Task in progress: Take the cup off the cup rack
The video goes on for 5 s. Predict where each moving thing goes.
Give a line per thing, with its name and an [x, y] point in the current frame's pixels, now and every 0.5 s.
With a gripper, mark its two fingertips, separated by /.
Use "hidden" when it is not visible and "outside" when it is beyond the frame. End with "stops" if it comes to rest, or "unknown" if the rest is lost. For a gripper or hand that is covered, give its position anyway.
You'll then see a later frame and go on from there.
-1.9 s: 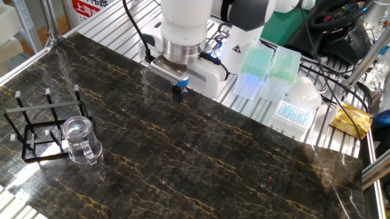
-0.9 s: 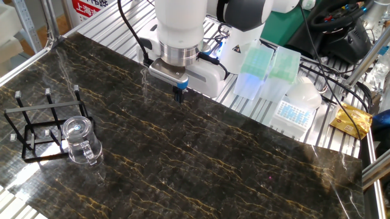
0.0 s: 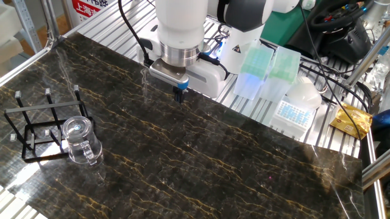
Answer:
gripper: [178, 100]/[178, 100] [178, 100]/[178, 100] [178, 100]/[178, 100] [178, 100]/[178, 100] [178, 101]/[178, 101] [178, 101]/[178, 101] [177, 103]/[177, 103] [170, 103]/[170, 103] [162, 104]/[162, 104] [161, 106]/[161, 106] [161, 109]/[161, 109]

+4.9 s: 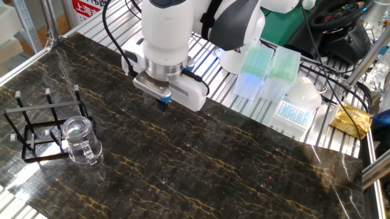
gripper: [161, 109]/[161, 109] [162, 108]/[162, 108] [162, 107]/[162, 107] [162, 107]/[162, 107] [151, 109]/[151, 109] [136, 111]/[136, 111] [122, 115]/[122, 115] [110, 114]/[110, 114] stops

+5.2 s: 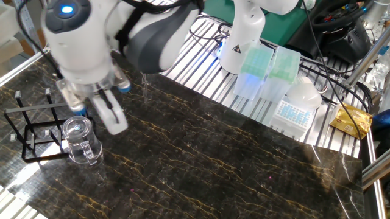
gripper: [106, 115]/[106, 115] [94, 114]/[94, 114] [92, 113]/[92, 113] [82, 115]/[82, 115] [73, 120]/[73, 120] [73, 122]/[73, 122] [73, 125]/[73, 125] stops

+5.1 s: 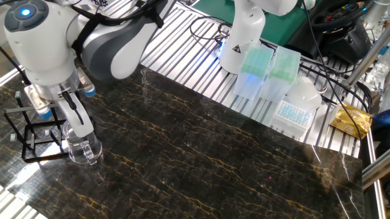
gripper: [75, 124]/[75, 124] [75, 125]/[75, 125] [75, 125]/[75, 125] [75, 125]/[75, 125] [74, 123]/[76, 127] [71, 117]/[86, 139] [71, 116]/[86, 140] [71, 118]/[86, 142] [71, 118]/[86, 142] [68, 117]/[84, 140] [68, 117]/[84, 140]

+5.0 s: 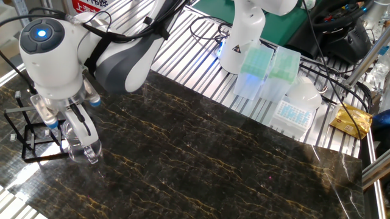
clear glass mug: [82, 141] [83, 142] [83, 142] [83, 142] [83, 141] [82, 141] [82, 141] [81, 139] [79, 136] [78, 131] [79, 126]
gripper: [68, 117]/[84, 140] [70, 118]/[85, 141] [70, 118]/[86, 142] [70, 119]/[86, 142] [71, 119]/[86, 142] [71, 119]/[86, 142] [71, 120]/[85, 141] [70, 119]/[83, 138] [68, 116]/[82, 136] [67, 110]/[81, 131] [66, 99]/[81, 121]

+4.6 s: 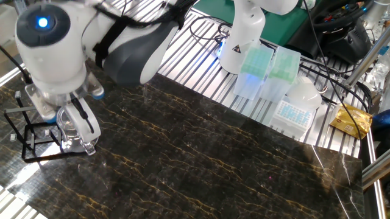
clear glass mug: [77, 130] [79, 125] [81, 120] [86, 118] [96, 120] [108, 129] [120, 138] [129, 147] [131, 154] [132, 159] [129, 161]
gripper: [67, 109]/[81, 131] [66, 98]/[80, 120] [69, 92]/[83, 116] [74, 93]/[89, 117] [86, 95]/[101, 117] [93, 100]/[108, 122] [110, 115]/[125, 136] [118, 125]/[132, 145] [122, 131]/[136, 152] [123, 136]/[137, 156] [122, 138]/[136, 158]

